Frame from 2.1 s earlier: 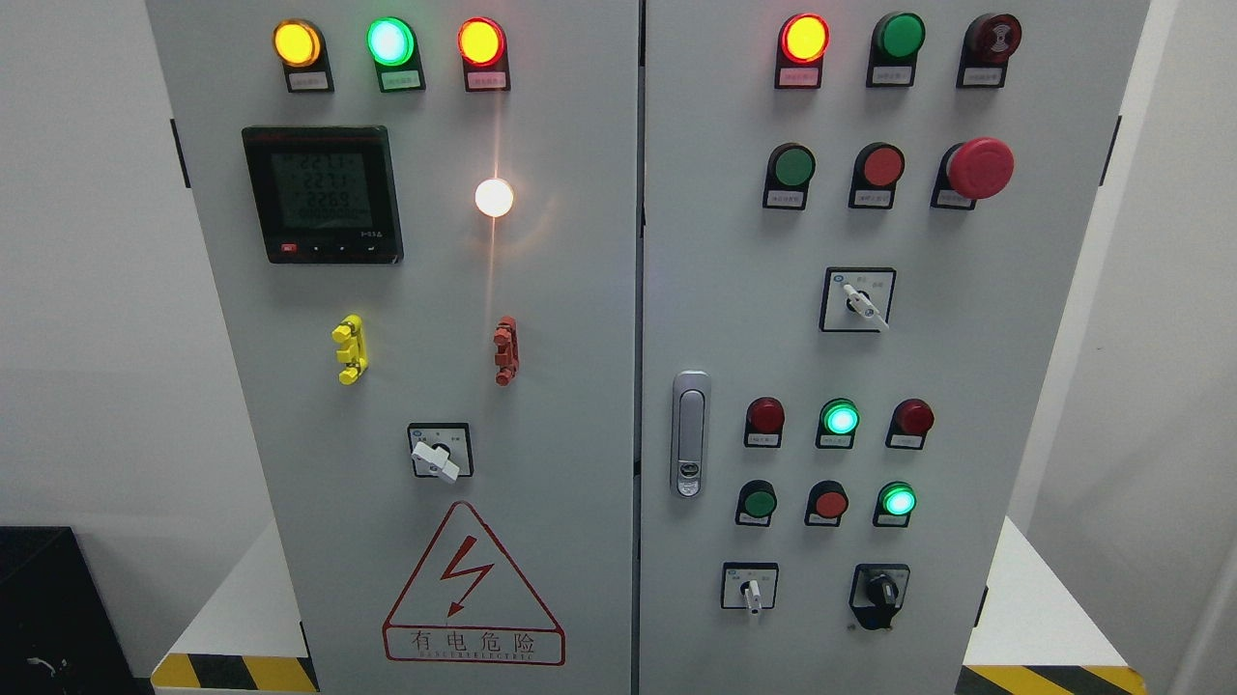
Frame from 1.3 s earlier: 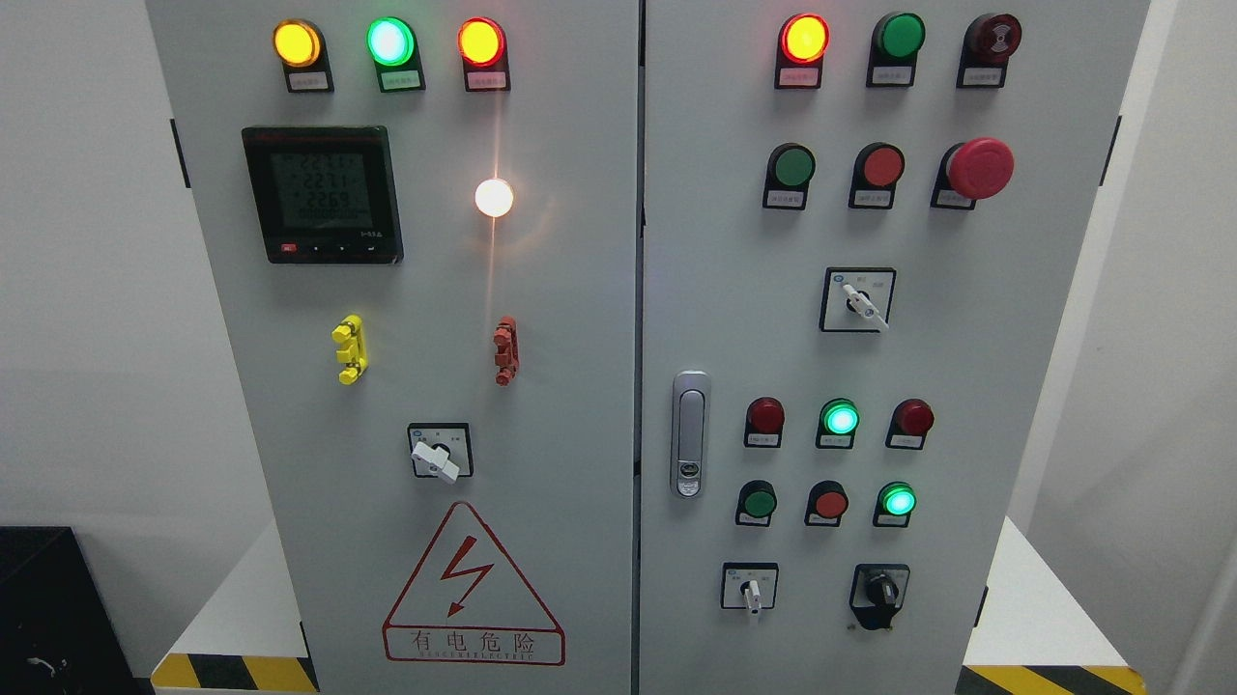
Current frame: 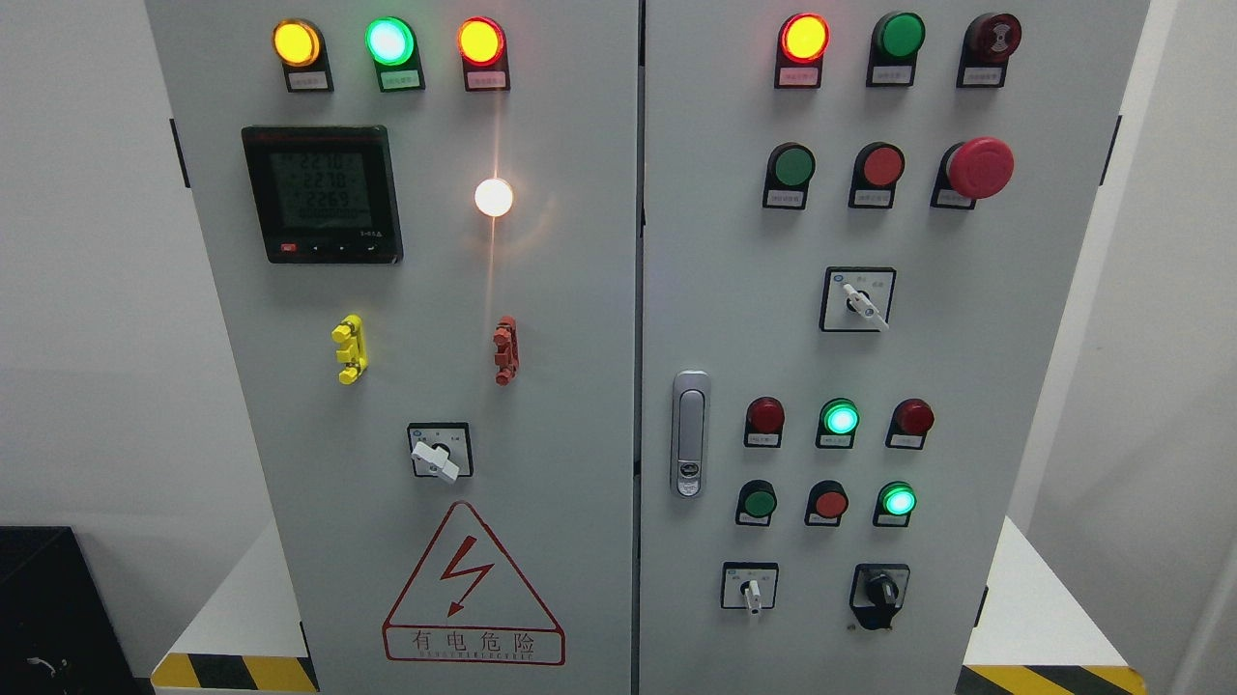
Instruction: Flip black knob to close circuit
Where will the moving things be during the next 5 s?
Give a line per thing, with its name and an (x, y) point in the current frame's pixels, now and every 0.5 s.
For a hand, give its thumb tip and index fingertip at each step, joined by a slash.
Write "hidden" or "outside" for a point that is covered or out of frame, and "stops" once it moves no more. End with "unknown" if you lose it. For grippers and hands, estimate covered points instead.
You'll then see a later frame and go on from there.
grey robot hand: outside outside outside outside outside outside outside (859, 663)/(932, 673) (855, 639)/(929, 663) (853, 622)/(929, 655) (856, 619)/(931, 651)

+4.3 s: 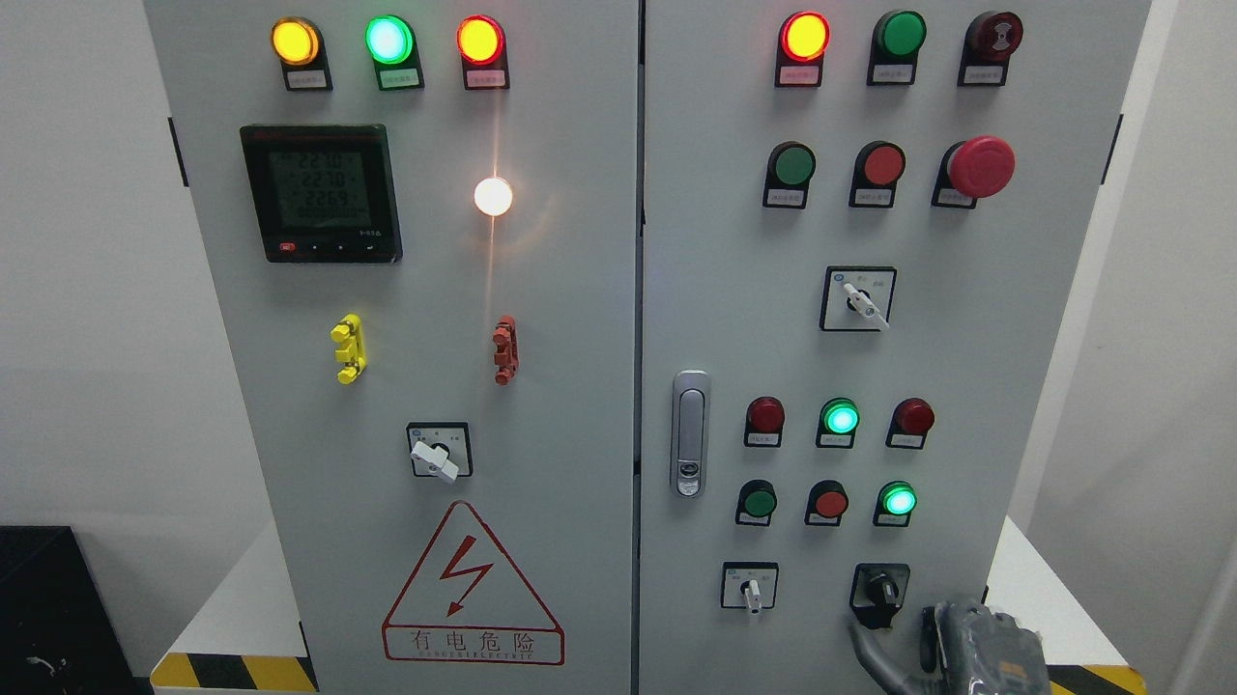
grey robot hand: (852, 624)/(928, 656) (855, 620)/(930, 652) (857, 617)/(933, 648) (861, 616)/(936, 647) (865, 618)/(941, 649) (871, 620)/(949, 653) (879, 620)/(956, 653) (886, 620)/(962, 653) (890, 620)/(967, 653) (890, 618)/(967, 651) (881, 614)/(958, 646)

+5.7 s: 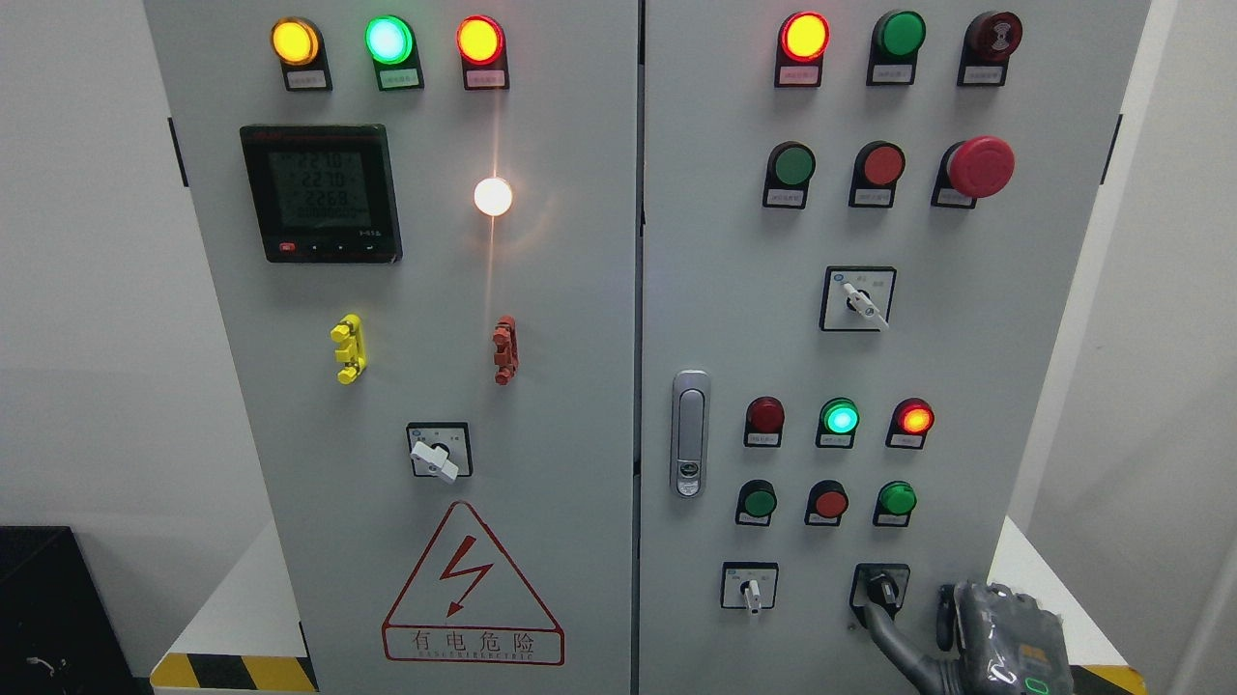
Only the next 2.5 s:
grey robot hand: (870, 608)/(945, 639) (867, 635)/(925, 651) (863, 662)/(905, 663) (860, 689)/(885, 676) (886, 689)/(909, 661) (877, 693)/(893, 675)

